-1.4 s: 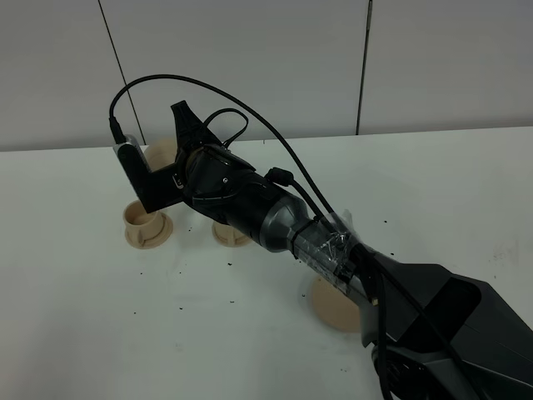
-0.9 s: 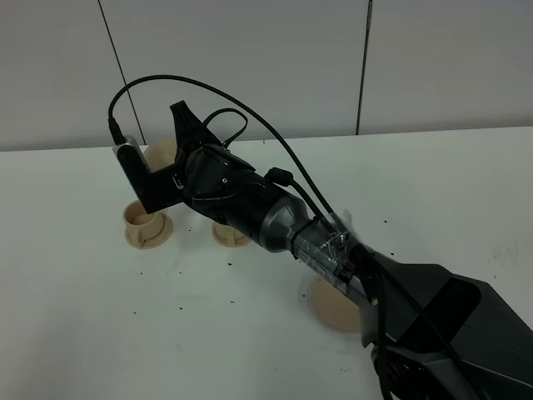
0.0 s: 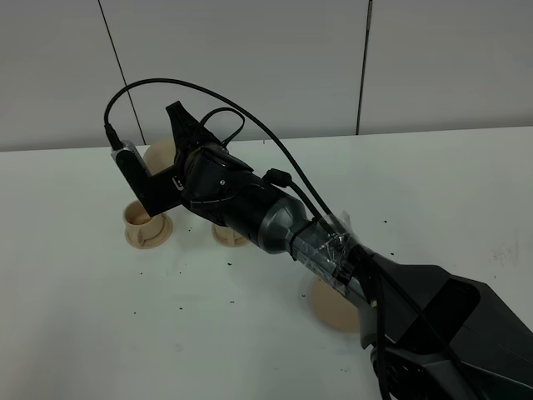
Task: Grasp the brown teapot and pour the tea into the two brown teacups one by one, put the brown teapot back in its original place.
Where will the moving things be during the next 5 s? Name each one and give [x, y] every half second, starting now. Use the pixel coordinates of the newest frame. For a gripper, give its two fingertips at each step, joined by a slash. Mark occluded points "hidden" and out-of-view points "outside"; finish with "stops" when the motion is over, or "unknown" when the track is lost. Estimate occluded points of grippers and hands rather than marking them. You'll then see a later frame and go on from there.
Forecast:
brown teapot: [170, 169] [164, 171] [159, 174] [157, 175] [160, 175] [162, 175] [162, 175] [161, 175] [159, 173] stops
black robot gripper: [198, 162]/[193, 168] [193, 163]/[188, 170] [188, 164]/[183, 171] [186, 165]/[182, 172] [188, 165]/[184, 173] [190, 165]/[186, 173] [191, 165]/[187, 173] [190, 165]/[186, 172] [187, 162]/[183, 170] stops

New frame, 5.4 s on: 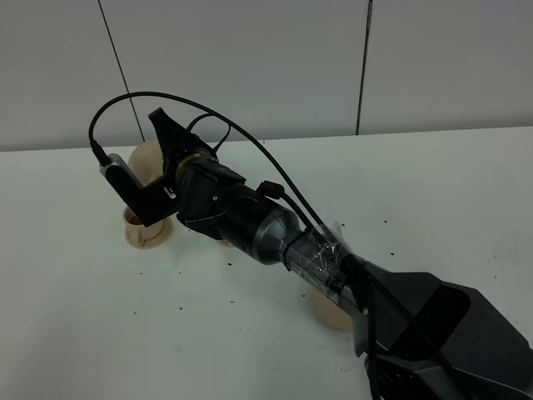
brown teapot: [157, 169] [157, 168] [158, 168] [159, 168] [162, 168] [165, 168] [166, 168] stops
black robot gripper: [186, 158]/[182, 166] [186, 158]/[182, 165] [187, 157]/[183, 165] [188, 157]/[184, 165] [191, 157]/[187, 165] [194, 157]/[190, 165] [195, 157]/[191, 165] stops

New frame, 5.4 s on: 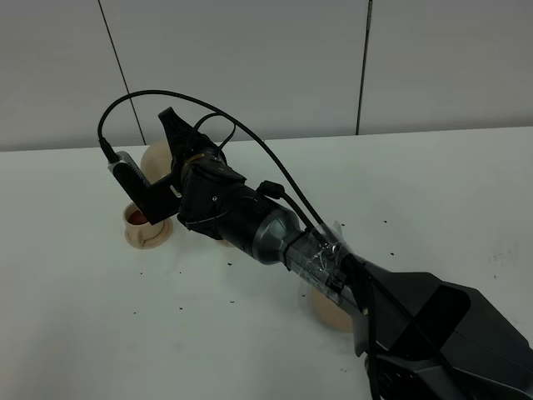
brown teapot: [169, 168] [170, 168] [169, 170] [167, 174] [164, 186] [159, 209] [153, 228] [139, 227] [150, 203] [150, 193] [152, 190]
black robot gripper: [198, 158]/[194, 166] [199, 158]/[195, 166] [198, 160]/[194, 168] [197, 166]/[192, 173] [195, 177]/[190, 182] [193, 198]/[188, 196] [189, 216]/[185, 209] [178, 221]/[175, 213] [185, 210]/[187, 202] [182, 203]/[186, 196] [184, 201]/[187, 194]

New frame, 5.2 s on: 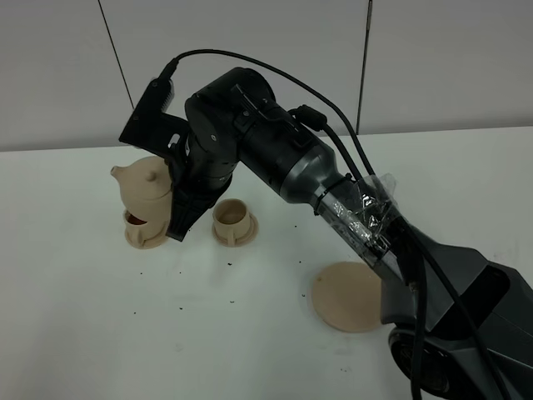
brown teapot: [152, 189] [190, 176] [232, 176] [263, 181] [280, 188] [271, 200] [268, 201] [269, 195] [267, 191] [265, 189] [263, 186]
black robot gripper: [185, 200]/[188, 193] [223, 186]/[226, 179] [265, 187]/[268, 179] [297, 192]/[299, 184] [313, 198]/[316, 189] [305, 209]/[307, 201] [302, 208]/[304, 200] [303, 198]/[304, 190] [302, 192]/[301, 183] [299, 186]/[298, 178] [296, 181]/[295, 173]

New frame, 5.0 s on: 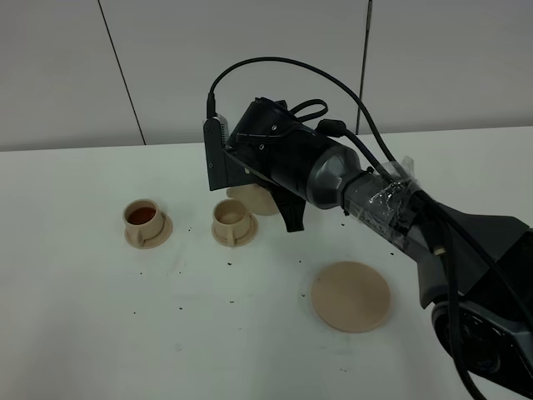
brown teapot: [263, 186] [262, 187] [261, 188] [260, 189] [259, 185] [257, 183] [253, 184] [252, 185] [249, 182] [250, 179] [254, 177]
black robot gripper: [296, 181]/[295, 173] [293, 178]/[292, 176] [291, 176]/[290, 179] [289, 173]/[287, 182] [288, 168]/[286, 176] [285, 165]/[283, 173] [283, 166]/[281, 174] [283, 168]/[280, 175] [279, 164]/[276, 171] [279, 159]/[277, 166] [286, 157]/[283, 164]

